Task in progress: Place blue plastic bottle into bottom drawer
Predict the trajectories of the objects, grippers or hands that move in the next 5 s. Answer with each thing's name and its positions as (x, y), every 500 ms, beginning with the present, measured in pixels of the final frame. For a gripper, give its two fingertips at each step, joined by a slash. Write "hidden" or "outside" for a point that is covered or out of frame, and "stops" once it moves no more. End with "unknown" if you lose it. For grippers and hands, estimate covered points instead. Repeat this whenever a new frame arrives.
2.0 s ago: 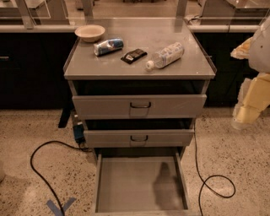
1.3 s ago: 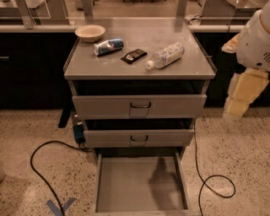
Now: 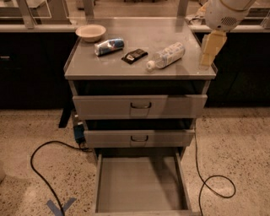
clear plastic bottle with blue label: (166, 56) (166, 56) (166, 56) (166, 56) (166, 56) (166, 56) (166, 56) (166, 56) (167, 57) (169, 62) (169, 62)
robot gripper with yellow fingers: (204, 68)/(198, 12) (192, 67)/(184, 17) (187, 64)/(178, 16) (181, 63)/(170, 17) (177, 67)/(165, 26) (174, 70)/(163, 31) (171, 72)/(160, 35) (170, 75)/(161, 42) (170, 76)/(161, 48) (170, 77)/(165, 57) (170, 76)/(165, 57)

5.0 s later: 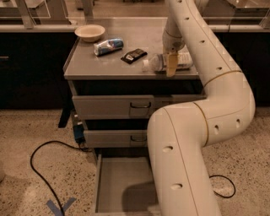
clear plastic bottle with blue label: (169, 62) (172, 49) (181, 34) (178, 29) (182, 26) (185, 28) (181, 41) (162, 86) (156, 101) (151, 121) (148, 150)
robot gripper with yellow fingers: (170, 76)/(165, 57) (170, 62)/(166, 44) (175, 47)/(173, 28) (172, 43)/(170, 23) (175, 41)/(174, 18) (176, 43)/(177, 17) (171, 58)/(175, 27) (154, 99)/(157, 73) (149, 114)/(151, 89) (144, 133)/(146, 109) (141, 161)/(143, 139)

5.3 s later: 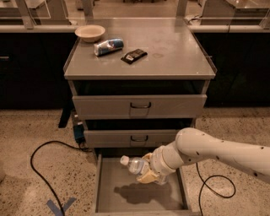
clear plastic bottle with blue label: (146, 170) (146, 171) (149, 173) (151, 175) (150, 177) (148, 181) (145, 192) (143, 200) (144, 200) stops
robot gripper with yellow fingers: (138, 180)/(141, 159) (139, 181)/(142, 160) (142, 182)/(145, 163) (143, 183)/(147, 166) (143, 184)/(147, 168) (140, 188)/(146, 172) (138, 197)/(143, 183) (136, 205)/(141, 191) (137, 206)/(142, 192) (136, 206)/(142, 191) (136, 208)/(144, 187)

